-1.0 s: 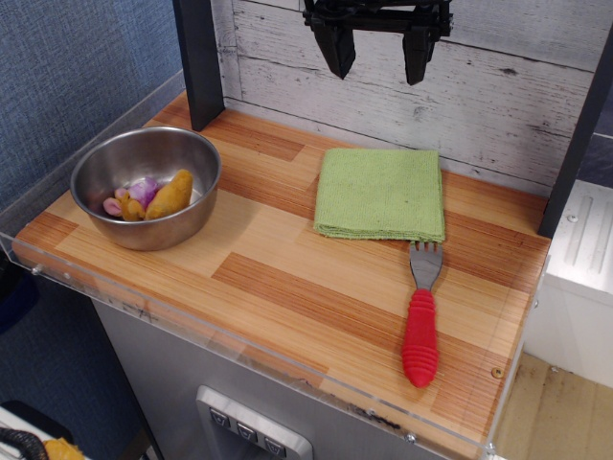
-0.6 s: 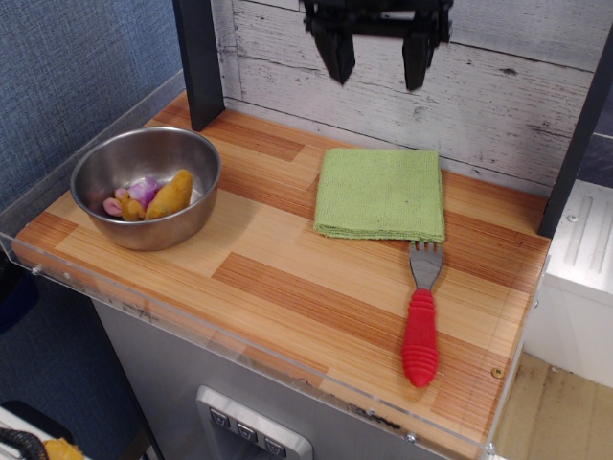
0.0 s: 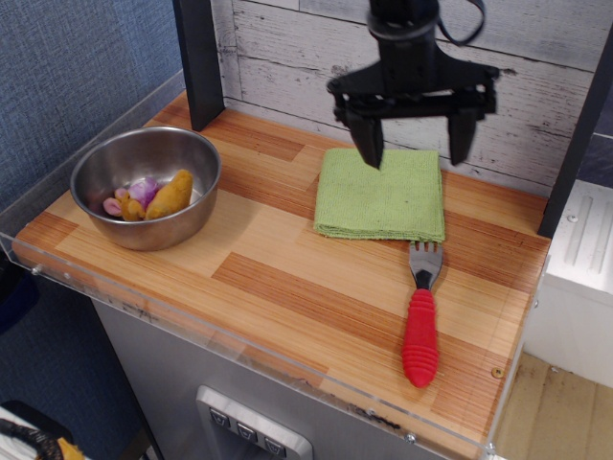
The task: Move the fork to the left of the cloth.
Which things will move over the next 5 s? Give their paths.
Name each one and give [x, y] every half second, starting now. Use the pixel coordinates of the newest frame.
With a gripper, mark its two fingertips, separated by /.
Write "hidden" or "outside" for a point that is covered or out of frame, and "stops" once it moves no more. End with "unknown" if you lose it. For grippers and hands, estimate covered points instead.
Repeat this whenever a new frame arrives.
red-handled fork: [421, 317] [421, 317] [421, 317] [419, 314] [416, 310] [420, 298] [443, 241] [404, 190] [364, 141] [312, 123] [260, 123]
black robot gripper: [375, 169]/[458, 164] [400, 237]/[487, 236] [397, 303]/[484, 310] [392, 324]/[461, 332] [393, 333]/[435, 340] [398, 323]/[439, 329] [419, 269]/[465, 275] [387, 223]/[429, 214] [357, 174]/[392, 159] [312, 149]/[341, 133] [263, 142]/[287, 126]

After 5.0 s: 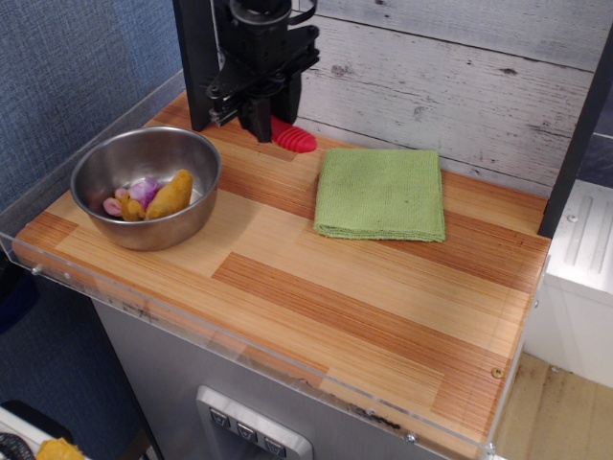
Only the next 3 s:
red-handled fork: [260, 123] [263, 139] [262, 168] stops
black robot gripper: [263, 142]/[287, 126] [267, 160]/[288, 144] [264, 189]/[285, 173] [258, 193]/[288, 170] [252, 193]/[294, 163] [265, 142]/[312, 109] [267, 104]/[324, 66]

